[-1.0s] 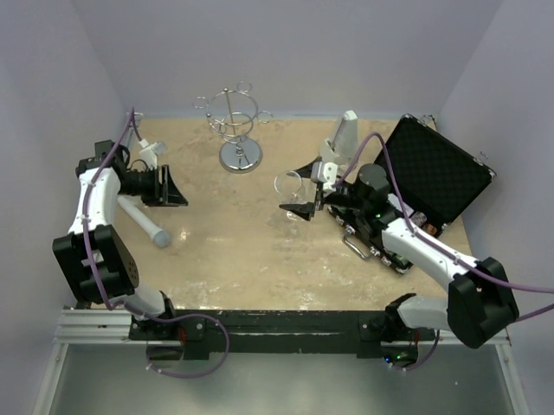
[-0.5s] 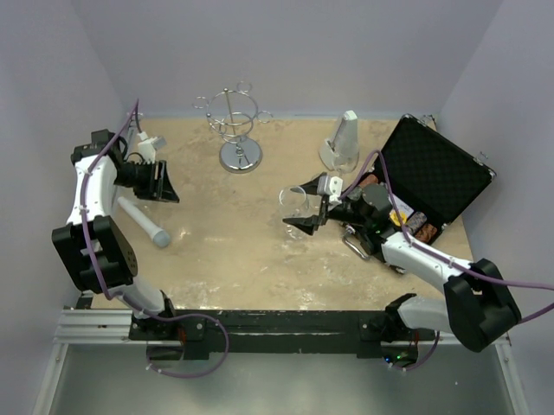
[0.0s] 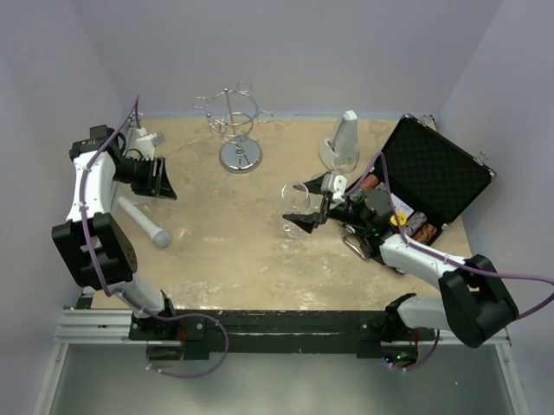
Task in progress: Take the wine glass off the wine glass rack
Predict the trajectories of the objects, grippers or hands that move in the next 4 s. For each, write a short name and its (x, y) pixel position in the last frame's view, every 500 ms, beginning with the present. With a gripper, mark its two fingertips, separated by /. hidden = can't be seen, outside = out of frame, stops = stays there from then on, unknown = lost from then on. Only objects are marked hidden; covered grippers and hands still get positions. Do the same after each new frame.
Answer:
robot's left gripper: (167, 196)/(176, 196) (168, 199)/(177, 200) (168, 203)/(177, 203) (168, 205)/(177, 205) (169, 205)/(178, 206) (170, 205)/(179, 206) (173, 206)/(182, 207) (177, 199)/(186, 201) (182, 191)/(190, 192)
robot's right gripper: (284, 213)/(292, 187) (285, 213)/(294, 189) (286, 213)/(297, 190) (287, 213)/(298, 189) (288, 213)/(299, 190) (287, 212)/(301, 185) (285, 205)/(300, 178) (281, 186)/(297, 158) (288, 135)/(315, 122)

